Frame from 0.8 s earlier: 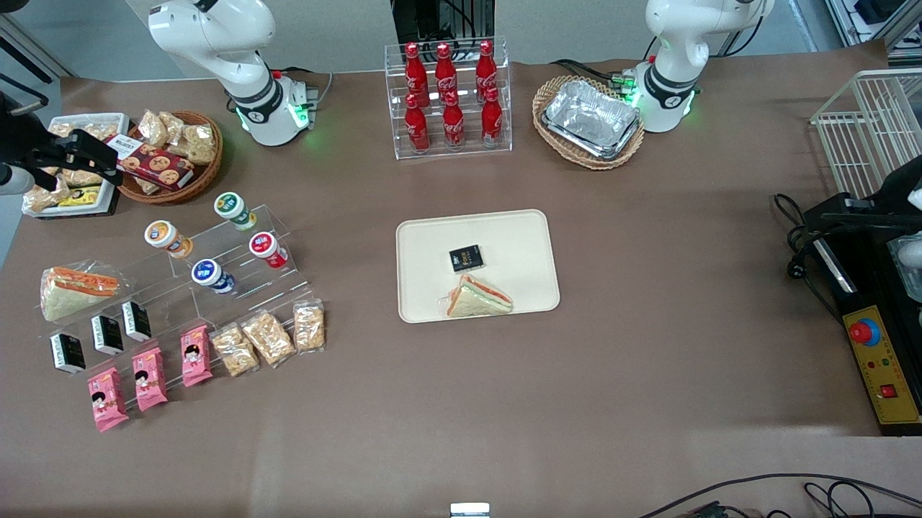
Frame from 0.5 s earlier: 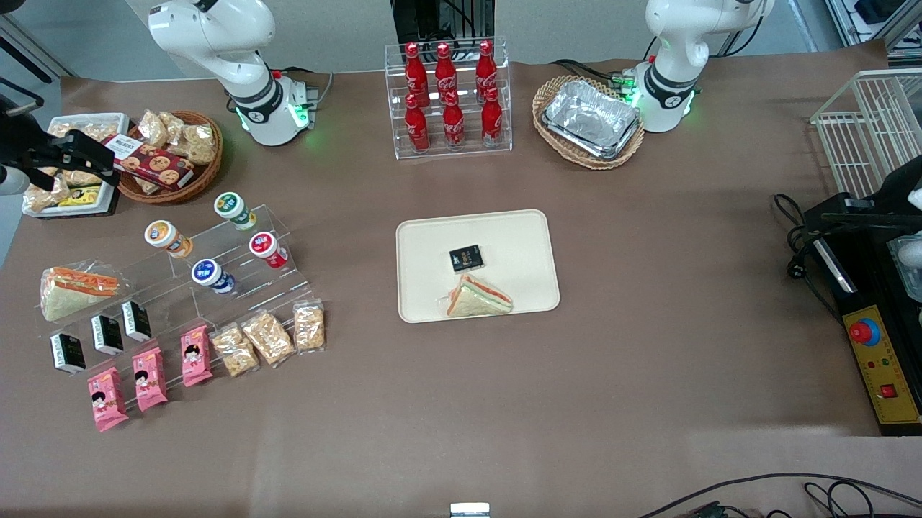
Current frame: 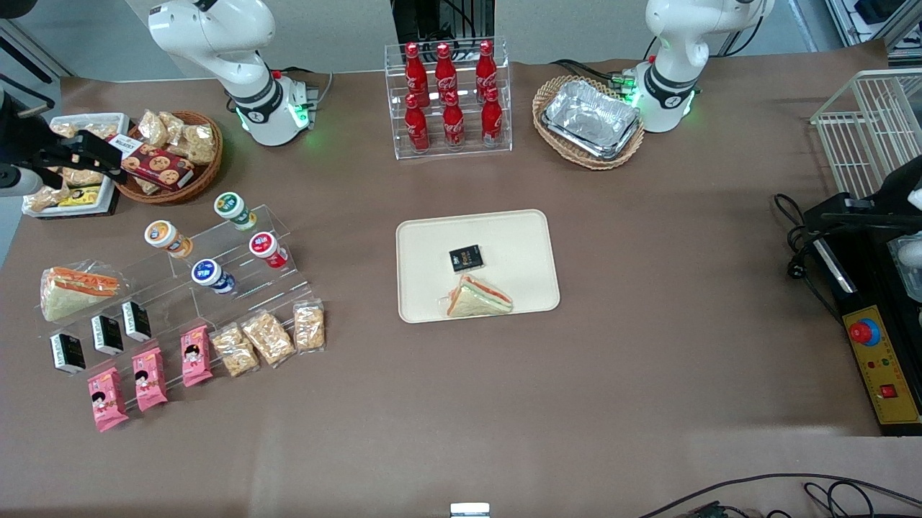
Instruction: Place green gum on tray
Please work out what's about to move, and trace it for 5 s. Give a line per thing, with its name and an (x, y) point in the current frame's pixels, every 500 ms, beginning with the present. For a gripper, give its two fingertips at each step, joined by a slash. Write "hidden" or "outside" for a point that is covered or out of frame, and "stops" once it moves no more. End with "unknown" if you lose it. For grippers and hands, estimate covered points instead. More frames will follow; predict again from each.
green-lidded gum bottle: (235, 210) (235, 210) (235, 210) (235, 210) (235, 210) (235, 210) (235, 210) (235, 210) (234, 210) (228, 208) (202, 191)
gripper: (66, 184)/(125, 179) (108, 173)/(161, 167) (143, 187)/(192, 180) (177, 197)/(222, 192) (188, 200)/(231, 195) (199, 210)/(240, 206) (211, 213)/(251, 209) (214, 211)/(253, 207) (221, 210)/(248, 207) (222, 209)/(246, 207) (194, 194)/(220, 191)

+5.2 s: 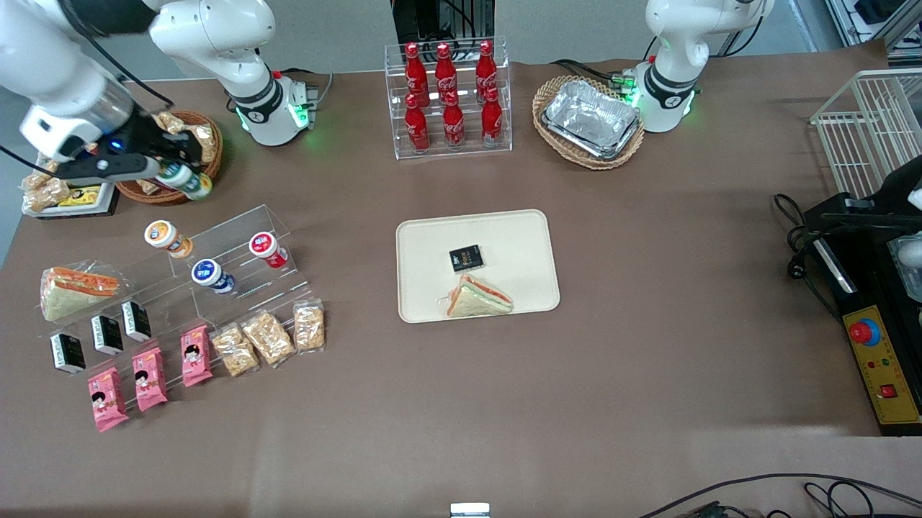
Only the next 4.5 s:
green-lidded gum bottle: (184, 180) (212, 182) (339, 207) (393, 236) (410, 245) (417, 243) stops
gripper: (171, 175)/(200, 171) (197, 171)/(228, 169) (335, 199)/(362, 204) (387, 225)/(408, 233) (402, 234)/(422, 242) (407, 231)/(429, 240) (401, 229)/(433, 241) (392, 214)/(428, 228) (334, 191)/(382, 199) (220, 195)/(276, 194)

